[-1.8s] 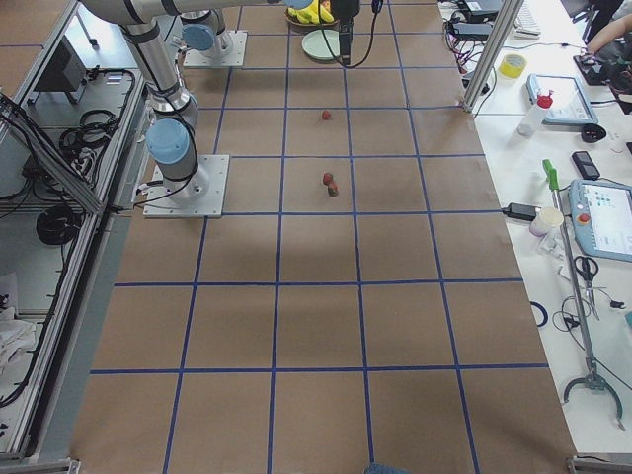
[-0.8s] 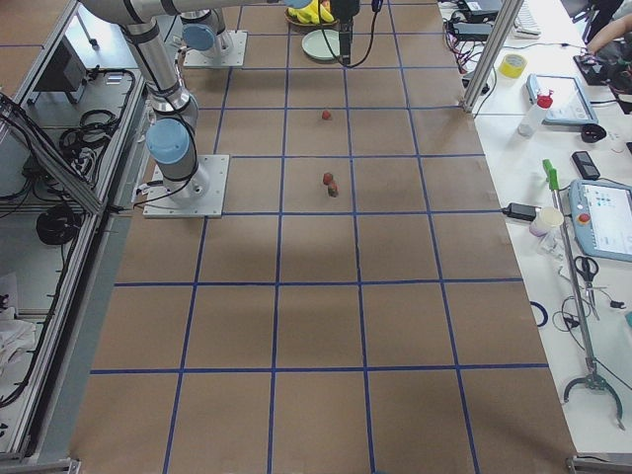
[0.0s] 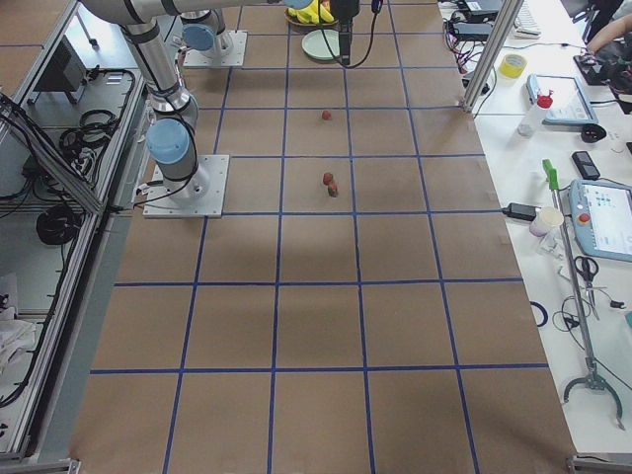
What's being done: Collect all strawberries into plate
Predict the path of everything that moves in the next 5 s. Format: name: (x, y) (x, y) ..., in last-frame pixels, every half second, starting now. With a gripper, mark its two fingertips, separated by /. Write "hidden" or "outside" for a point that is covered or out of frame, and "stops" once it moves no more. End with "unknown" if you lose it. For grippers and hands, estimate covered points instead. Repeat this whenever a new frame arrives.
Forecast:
red strawberry: (326, 115) (326, 115) (326, 115) (326, 115) (326, 115) (326, 115) (326, 114) (327, 109) (326, 97) (325, 90) (325, 90)
robot's right gripper: (348, 45)/(346, 64) (345, 49)/(344, 67) (350, 61)/(352, 79) (341, 82)/(345, 98) (326, 103)/(328, 119) (323, 107)/(326, 121) (324, 111)/(325, 120) (328, 105)/(328, 111) (328, 90)/(328, 96) (325, 86)/(325, 91) (325, 85)/(324, 91)

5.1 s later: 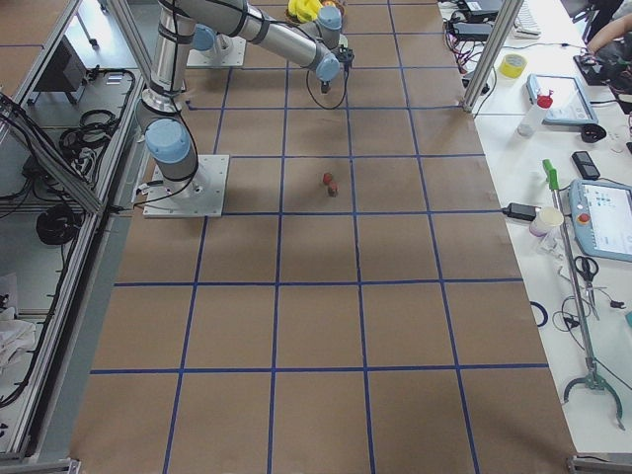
robot's left gripper: outside outside outside outside outside/(341, 3) (335, 26)/(346, 34) (331, 52)/(347, 60) (324, 65)/(340, 76) (318, 76)/(334, 87) (317, 82)/(331, 91) (319, 85)/(328, 92)
robot's right gripper: (325, 85)/(324, 92) (327, 76)/(326, 93) (339, 89)/(340, 105) (339, 125)/(340, 142) (329, 152)/(329, 171) (325, 160)/(326, 177) (326, 163)/(328, 178) (328, 163)/(330, 179) (328, 167)/(330, 182) (327, 173)/(328, 184) (328, 175)/(329, 182)

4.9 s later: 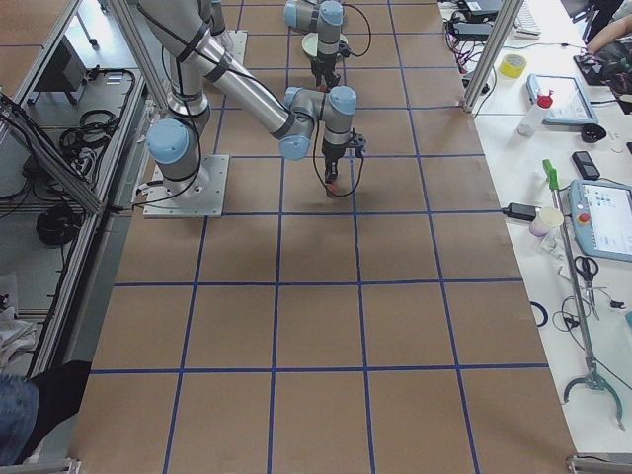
red strawberry: (328, 179) (332, 165) hidden hidden hidden hidden (330, 91) hidden hidden (330, 91) (330, 91)
robot's left gripper: (318, 84)/(329, 93) (319, 86)/(326, 92) (322, 83)/(326, 87) (334, 59)/(338, 63) (341, 36)/(342, 40) (332, 34)/(332, 37) (328, 33)/(328, 40) (337, 30)/(336, 43) (342, 49)/(341, 62) (338, 72)/(338, 84) (331, 86)/(331, 97)
robot's right gripper: (328, 176)/(328, 182) (332, 164)/(332, 170) (331, 127)/(330, 133) (326, 99)/(325, 106) (328, 82)/(327, 88) (329, 77)/(326, 91) (342, 84)/(340, 101) (357, 117)/(358, 136) (345, 162)/(348, 181) (332, 180)/(334, 196) (330, 187)/(331, 194)

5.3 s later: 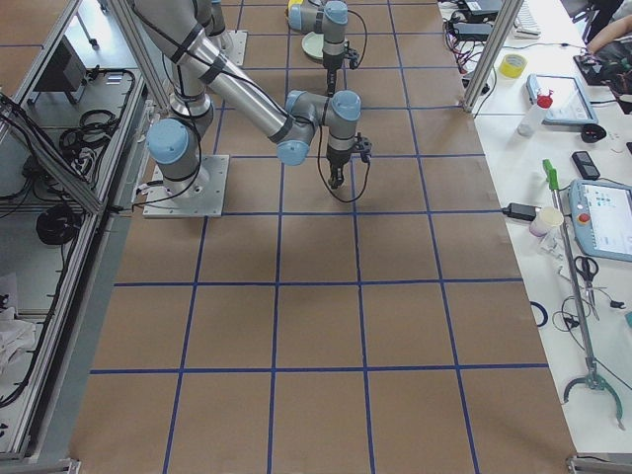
red strawberry: (330, 91) hidden hidden hidden hidden hidden hidden (310, 42) stops
red strawberry: (334, 184) hidden hidden hidden hidden (328, 89) (328, 89) (328, 89) (328, 89) (328, 89) hidden
robot's left gripper: (330, 90)/(331, 98) (332, 86)/(332, 91) (341, 51)/(341, 56) (338, 38)/(337, 41) (333, 39)/(332, 42) (334, 31)/(332, 40) (337, 45)/(338, 58) (330, 70)/(334, 83) (325, 83)/(330, 95) (325, 87)/(328, 94) (330, 82)/(331, 87)
robot's right gripper: (333, 180)/(334, 187) (338, 132)/(338, 139) (333, 95)/(332, 101) (329, 85)/(328, 92) (332, 76)/(330, 94) (357, 66)/(354, 84) (369, 66)/(368, 86) (352, 67)/(352, 87) (350, 63)/(350, 83) (353, 59)/(353, 79) (355, 54)/(355, 74)

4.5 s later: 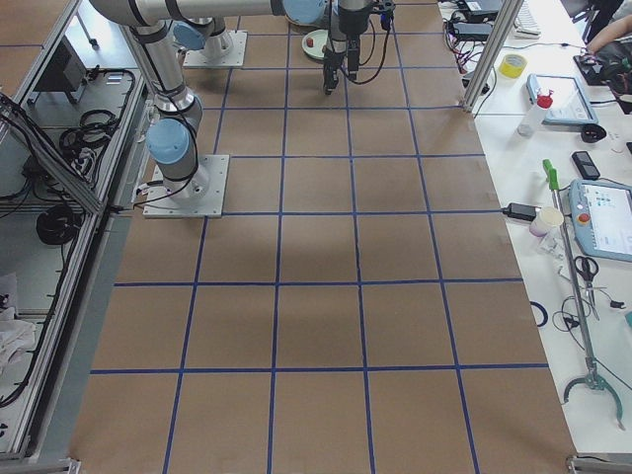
red strawberry: (328, 89) hidden hidden hidden hidden hidden (316, 39) stops
robot's left gripper: (325, 87)/(328, 94) (329, 83)/(331, 88) (336, 56)/(337, 60) (335, 30)/(335, 35) (328, 33)/(328, 37) (325, 36)/(325, 41) (335, 20)/(334, 32) outside/(343, 6) outside outside outside

